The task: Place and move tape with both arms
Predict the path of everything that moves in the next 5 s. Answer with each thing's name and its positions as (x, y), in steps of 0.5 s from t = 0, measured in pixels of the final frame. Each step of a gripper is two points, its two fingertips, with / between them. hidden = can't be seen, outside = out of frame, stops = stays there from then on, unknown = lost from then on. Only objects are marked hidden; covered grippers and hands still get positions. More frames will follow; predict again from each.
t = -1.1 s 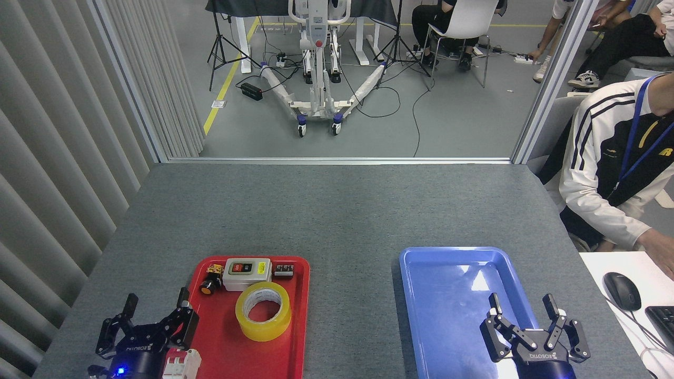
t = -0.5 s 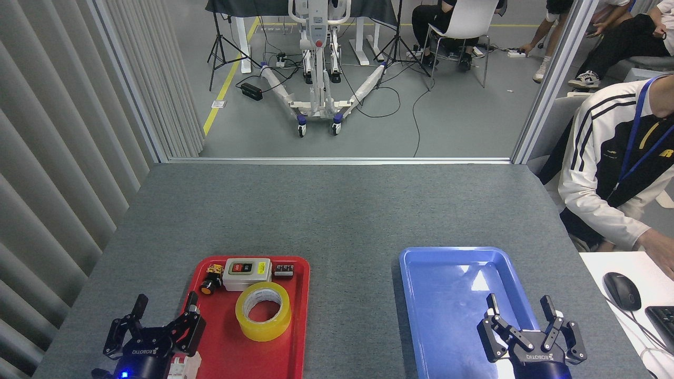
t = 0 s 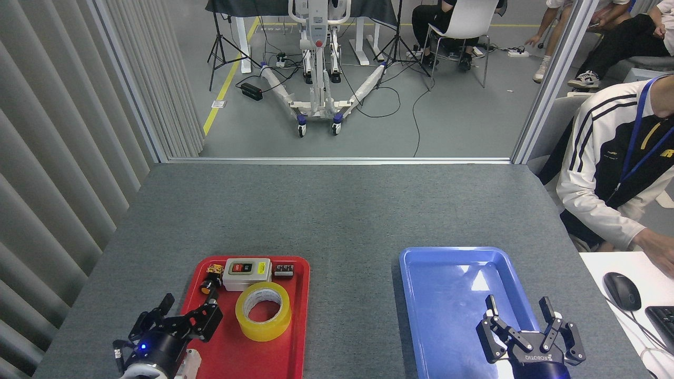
yellow tape roll: (263, 312) (263, 312) (263, 312) (272, 307) (317, 289) (369, 300) (377, 310) (391, 326) (407, 337) (414, 335) (475, 297)
robot's left gripper: (179, 294)/(219, 291) (219, 290)/(256, 292) (221, 299)/(259, 304) (257, 309)/(257, 309) (305, 270)/(305, 270) (363, 283)/(363, 283) (365, 289)/(365, 289) (386, 311)/(386, 311) (370, 290)/(395, 318) (339, 265)/(361, 286) (162, 270)/(184, 273)
robot's right gripper: (539, 297)/(489, 297) (538, 298)/(488, 297) (537, 298)/(487, 297) (536, 298)/(487, 297) (534, 298)/(485, 298) (472, 306)/(436, 331) (448, 319)/(417, 349) (404, 327)/(382, 353) (387, 351)/(383, 356) (392, 351)/(392, 352) (448, 306)/(448, 306)

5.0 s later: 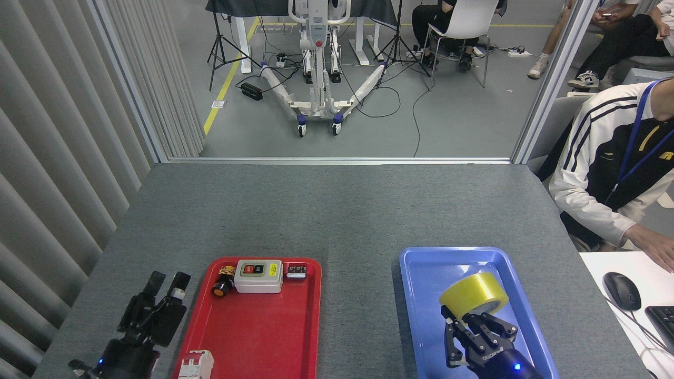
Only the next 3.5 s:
yellow tape roll: (474, 298) (493, 295) (494, 299) (493, 294) stops
robot's left gripper: (165, 269)/(186, 271) (126, 303)/(179, 297) (129, 309)/(183, 301) (134, 308)/(186, 302) (141, 305)/(192, 300) (154, 300)/(203, 299) (157, 295)/(204, 296) (160, 295)/(206, 296)
robot's right gripper: (447, 307)/(447, 307) (473, 303)/(473, 303) (494, 311)/(453, 314) (495, 309)/(453, 312) (525, 271)/(478, 271) (530, 288)/(482, 286) (530, 299)/(483, 296) (531, 302)/(483, 299)

